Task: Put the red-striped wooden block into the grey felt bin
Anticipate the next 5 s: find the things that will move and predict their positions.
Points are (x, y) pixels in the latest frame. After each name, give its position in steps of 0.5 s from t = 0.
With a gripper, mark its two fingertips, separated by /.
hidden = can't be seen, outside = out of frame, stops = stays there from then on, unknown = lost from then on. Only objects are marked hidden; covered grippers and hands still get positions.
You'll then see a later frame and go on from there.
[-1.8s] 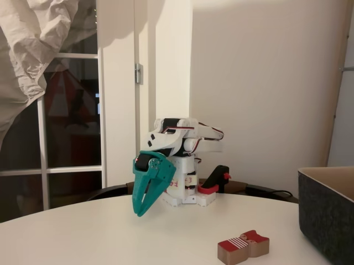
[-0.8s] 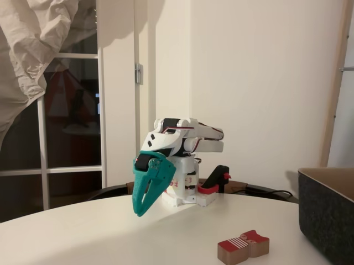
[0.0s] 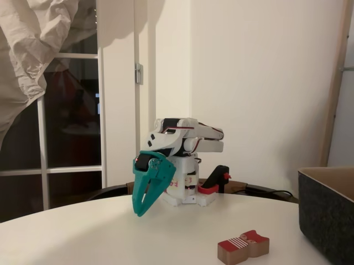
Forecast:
gripper: (112, 187)/(112, 187) (112, 187)/(112, 187) (112, 187)/(112, 187) (115, 160)/(115, 160) (130, 86)/(130, 86) (247, 40)/(240, 37) (297, 125)/(292, 121) (276, 176)/(269, 172) (261, 212)/(247, 214) (255, 235)/(243, 243) (276, 252)/(269, 262)

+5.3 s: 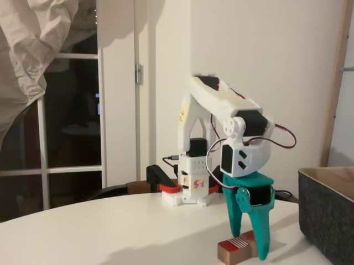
red-striped wooden block: (243, 247) (243, 247) (243, 247) (241, 248) (247, 225) (254, 198) (294, 156) (334, 126) (352, 118) hidden hidden
gripper: (279, 263)/outside outside outside outside (267, 264)/outside (284, 184)/(279, 181) (326, 106)/(322, 98) outside outside outside outside

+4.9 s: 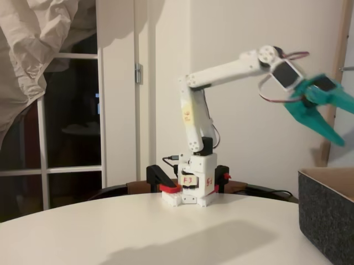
gripper: outside (303, 73)/(299, 59) (155, 138)/(143, 129) (112, 175)/(106, 170) (103, 171)/(96, 163) (108, 180)/(108, 180) (108, 183)/(106, 181) (108, 183)/(107, 182) (110, 185)/(109, 185) (123, 203)/(123, 203) (123, 203)/(123, 203)

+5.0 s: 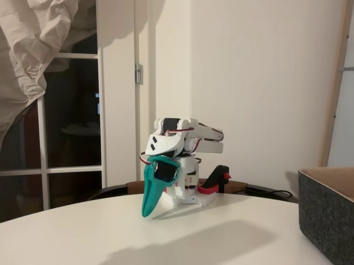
gripper: (123, 203)/(123, 203) (110, 191)/(94, 181) (99, 178)/(78, 157) (99, 179)/(98, 177) stops

